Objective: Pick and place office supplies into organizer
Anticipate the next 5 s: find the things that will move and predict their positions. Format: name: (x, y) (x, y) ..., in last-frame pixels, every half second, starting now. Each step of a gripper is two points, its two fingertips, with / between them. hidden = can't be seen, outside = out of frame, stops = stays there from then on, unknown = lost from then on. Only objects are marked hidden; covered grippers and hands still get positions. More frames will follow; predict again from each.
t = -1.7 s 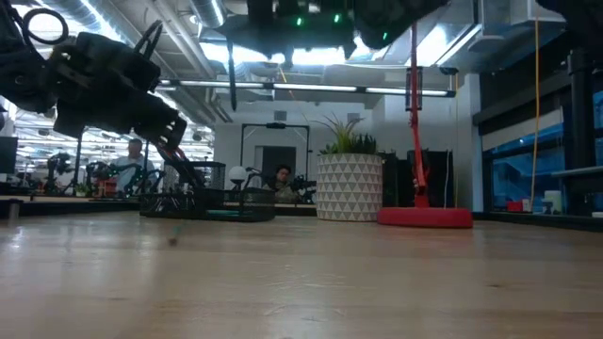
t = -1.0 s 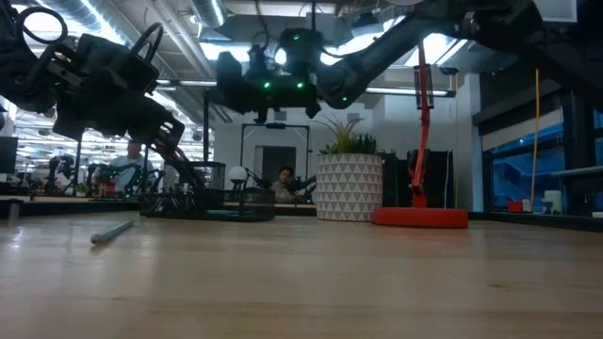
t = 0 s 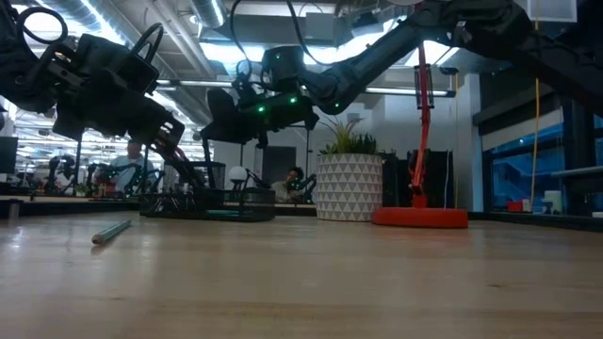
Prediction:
teal pencil: (113, 232) (113, 232) (113, 232) (113, 232) (113, 232) (113, 232) (113, 232) (117, 231) (127, 231) (164, 229) (171, 229)
black pen: (208, 167) (197, 178) stops
robot's left gripper: (168, 116)/(153, 105) (168, 115)/(153, 105) (164, 112)/(147, 103) (166, 113)/(148, 104) (167, 111)/(149, 105) (159, 150)/(141, 147) (156, 193)/(135, 194) (142, 215)/(114, 219) (130, 230)/(107, 230) (125, 240)/(113, 239) (128, 237)/(115, 238)
robot's right gripper: (203, 131)/(206, 133) (200, 128)/(208, 132) (183, 111)/(191, 117) (186, 96)/(194, 101) (250, 56)/(253, 64) (292, 68)/(292, 80) (295, 77)/(294, 90) (295, 78)/(295, 91) (295, 79)/(295, 91) (296, 81)/(295, 94) (301, 98)/(300, 109)

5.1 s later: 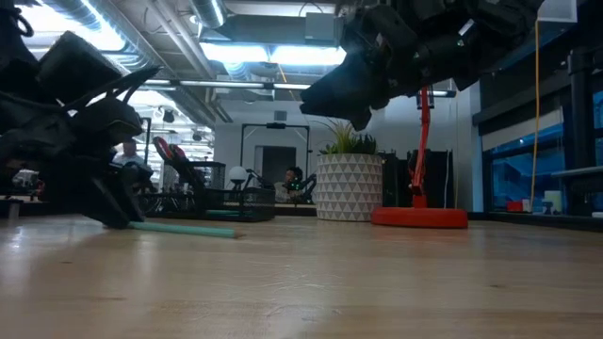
teal pencil: (171, 229) (168, 229) (165, 229) (163, 229) (161, 229) (159, 229) (175, 200) (184, 168) (181, 147) (177, 125) (177, 128)
robot's left gripper: (127, 237)/(113, 238) (129, 238)/(119, 238) (138, 243)/(129, 244) (154, 249)/(147, 251) (153, 249)/(150, 250) (155, 242)/(154, 242) (167, 209)/(166, 209) (193, 175)/(192, 175) (187, 108)/(187, 108) (179, 105)/(179, 105) (177, 129)/(177, 129)
robot's right gripper: (301, 98)/(300, 109) (302, 101)/(301, 111) (304, 106)/(303, 116) (307, 113)/(306, 123) stops

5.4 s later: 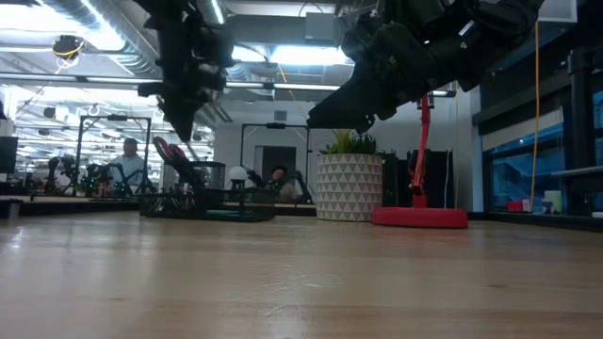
teal pencil: (184, 139) (192, 174) (192, 177) stops
robot's left gripper: (186, 139)/(185, 139) (190, 162)/(188, 162) (192, 167)/(186, 168) (198, 136)/(192, 137) (202, 68)/(200, 65) (175, 66)/(173, 63) (155, 33)/(154, 29) (164, 71)/(164, 68) (166, 105)/(167, 103) stops
robot's right gripper: (310, 117)/(307, 125) (311, 119)/(308, 126) (316, 129)/(313, 135) (316, 129)/(313, 135) (342, 111)/(336, 120) (413, 77)/(401, 88) (457, 65)/(442, 76) (471, 66)/(455, 77) (471, 69)/(455, 80) (468, 53)/(454, 64) (481, 48)/(469, 59)

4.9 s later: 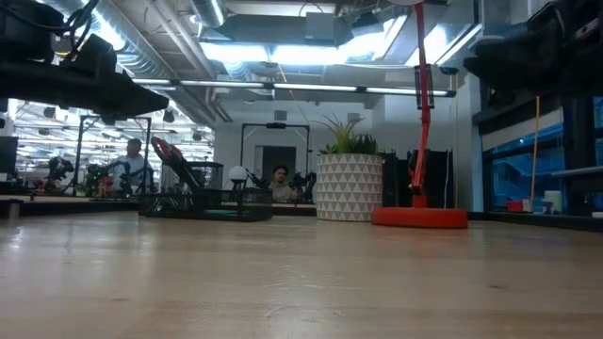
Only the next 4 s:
robot's right gripper: (475, 56)/(463, 67) (490, 53)/(478, 63) (489, 69)/(477, 80) stops

